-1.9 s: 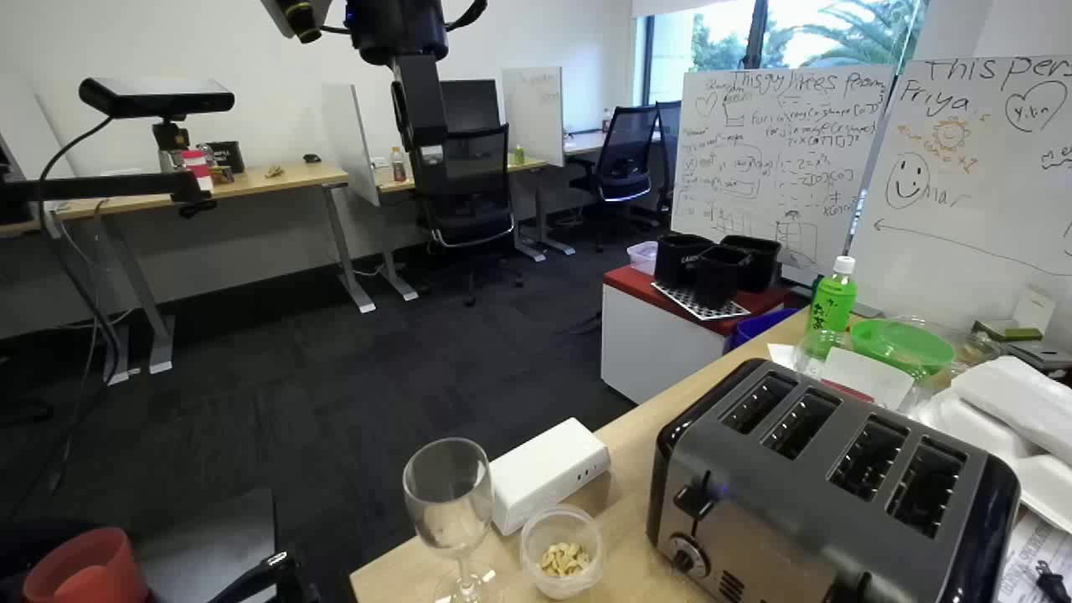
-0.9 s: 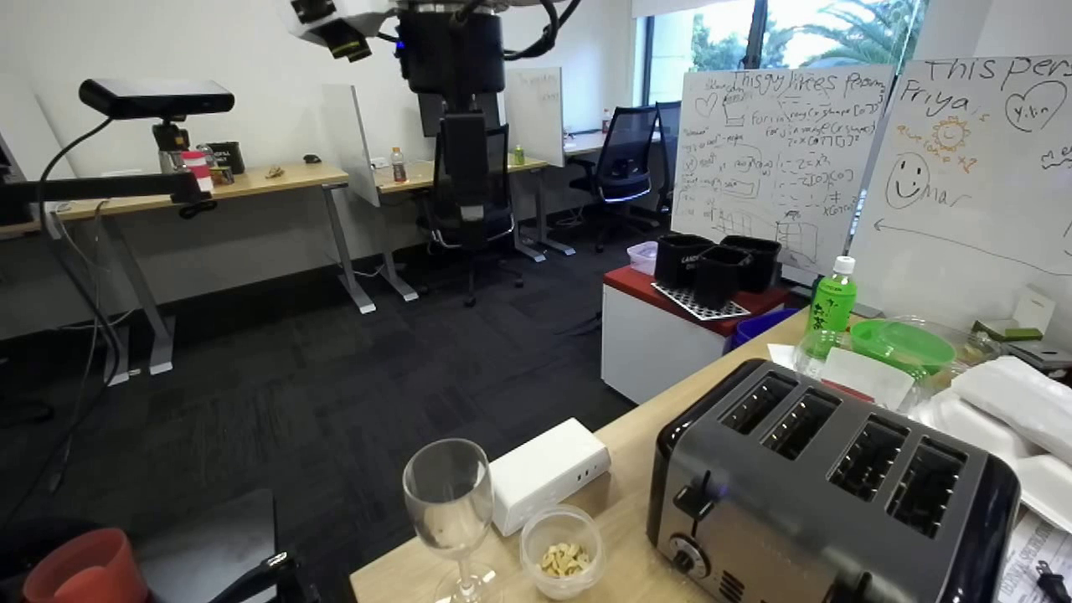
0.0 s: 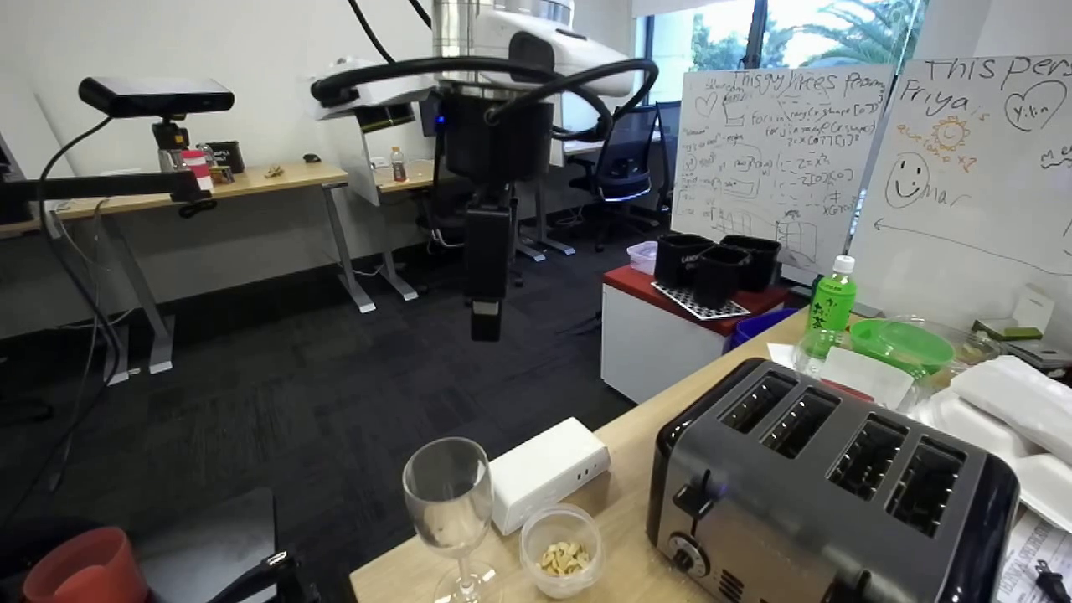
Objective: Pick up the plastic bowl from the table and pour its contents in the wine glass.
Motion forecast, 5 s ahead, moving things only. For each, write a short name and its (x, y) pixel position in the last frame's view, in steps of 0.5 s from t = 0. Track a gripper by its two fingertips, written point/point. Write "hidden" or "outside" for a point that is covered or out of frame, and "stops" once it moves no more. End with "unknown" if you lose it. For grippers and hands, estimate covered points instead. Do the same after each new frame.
gripper: (492, 338)/(496, 293) (501, 362)/(507, 311) (514, 462)/(536, 392) (515, 477)/(546, 406) (515, 479)/(546, 407) (537, 529)/(569, 447) (565, 577)/(592, 489) (565, 576)/(592, 488) (557, 589)/(577, 497) outside/(554, 514) outside/(554, 511)

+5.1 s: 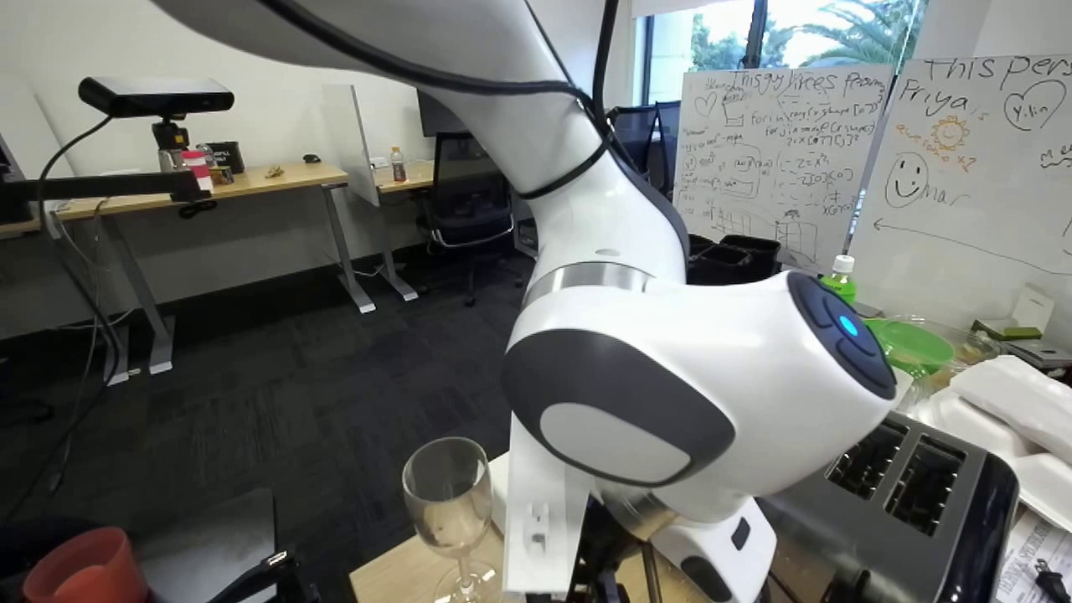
clear plastic bowl with nuts: hidden hidden (561, 551) (561, 551) (561, 551) (561, 551) (561, 551) (561, 551) (565, 551) (577, 551) (584, 558)
gripper: outside/(554, 511) outside/(560, 512) outside/(569, 525) outside/(577, 536) outside/(587, 544) outside/(586, 547) outside/(579, 547) outside/(570, 554) outside/(571, 578) outside/(577, 595) outside/(587, 598)

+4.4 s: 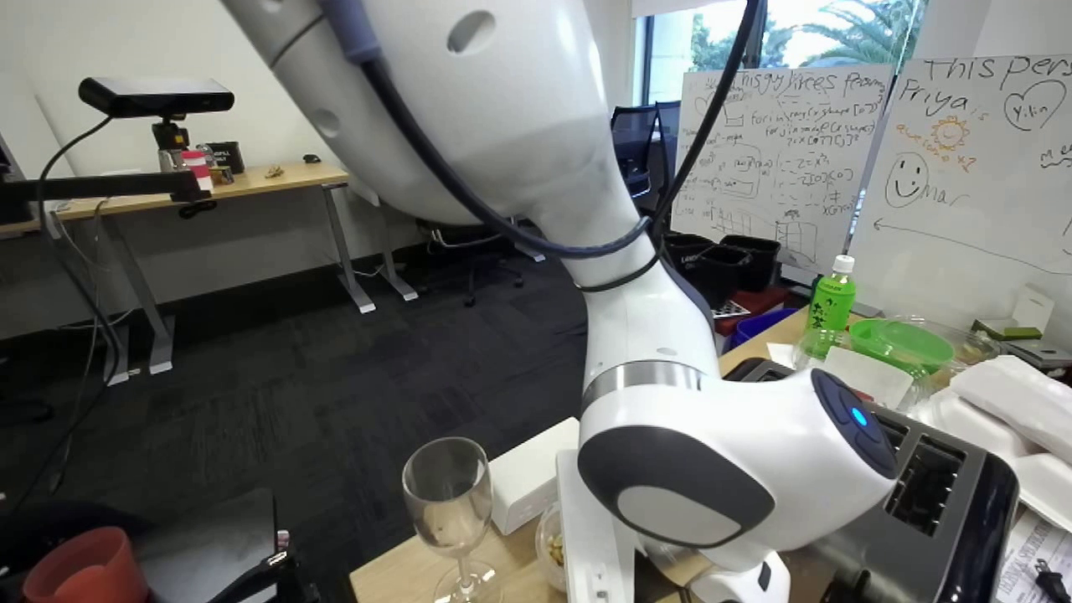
clear plastic bowl with nuts: (576, 549) (582, 557) (589, 564) (596, 574) hidden hidden hidden (630, 598) (620, 593) (605, 585) (591, 568)
gripper: outside/(577, 595) outside/(583, 594) outside outside outside outside outside outside outside outside outside

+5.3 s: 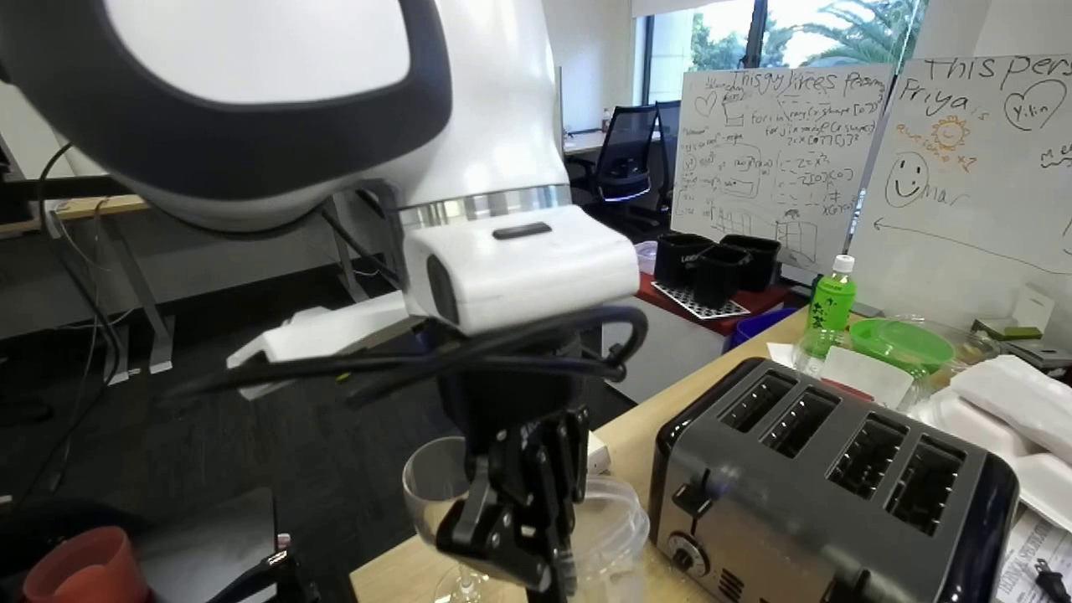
clear plastic bowl with nuts: (581, 551) (547, 523) (520, 494) (504, 471) (501, 470) (481, 463) (461, 456) (438, 468) (419, 487) (426, 482) (431, 479)
gripper: outside/(563, 592) (521, 559)/(527, 546) (494, 532)/(500, 521) (486, 500)/(491, 490) (486, 500)/(491, 490) (480, 499)/(485, 489) (443, 477)/(448, 470) (417, 491)/(421, 484) (404, 501)/(408, 495) (412, 492)/(416, 487) (415, 487)/(420, 483)

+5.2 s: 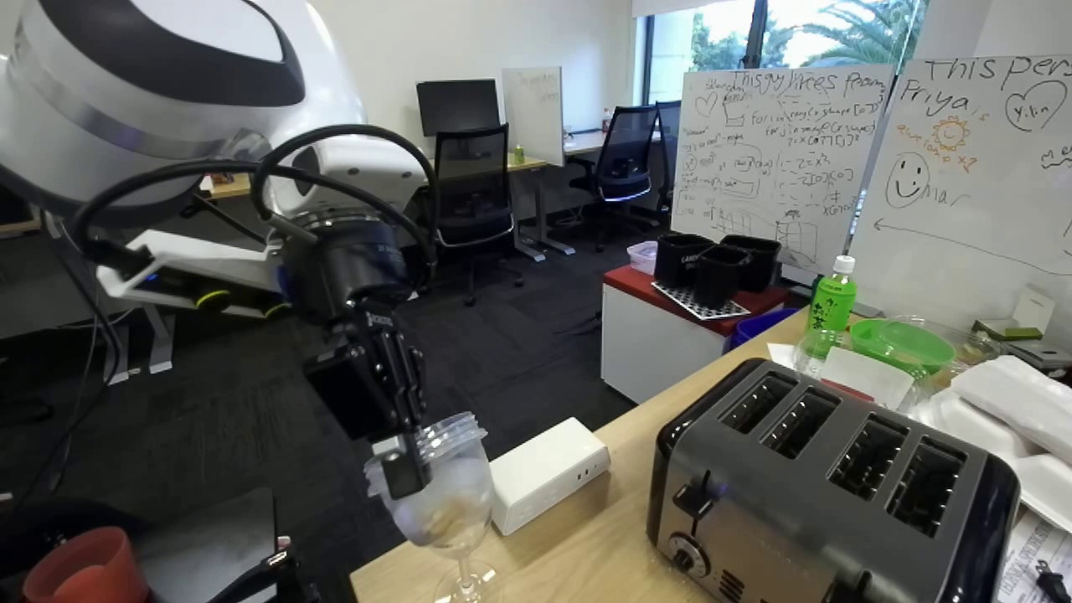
clear plastic bowl with nuts: (431, 479) (429, 471) (432, 460) (435, 449) (436, 443) (430, 450) (424, 458) (422, 458) (428, 451) (432, 446) (430, 442)
gripper: (415, 487)/(420, 483) (413, 479)/(417, 475) (399, 463)/(403, 462) (423, 433)/(426, 435) (427, 428)/(429, 430) (427, 428)/(429, 430) (420, 434)/(422, 436) (408, 446)/(411, 448) (416, 434)/(419, 437) (423, 427)/(426, 431) (415, 423)/(418, 428)

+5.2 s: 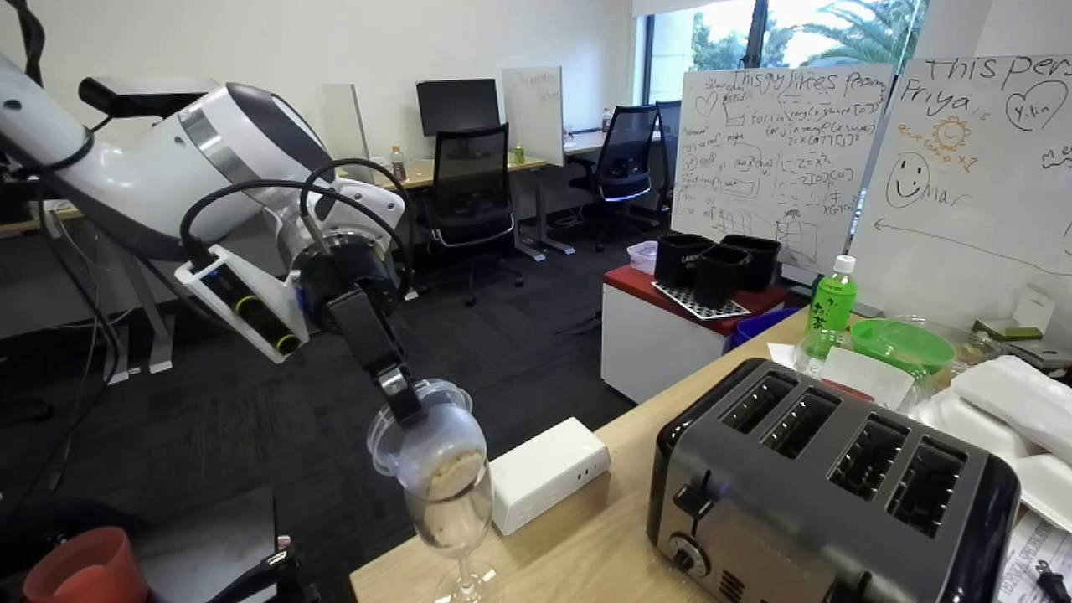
gripper: (416, 419)/(419, 424) (421, 410)/(425, 415) (423, 416)/(426, 422) (423, 415)/(426, 421) (425, 421)/(428, 428) (433, 416)/(437, 424) (434, 414)/(438, 422) (437, 413)/(440, 421) (436, 409)/(439, 418) stops

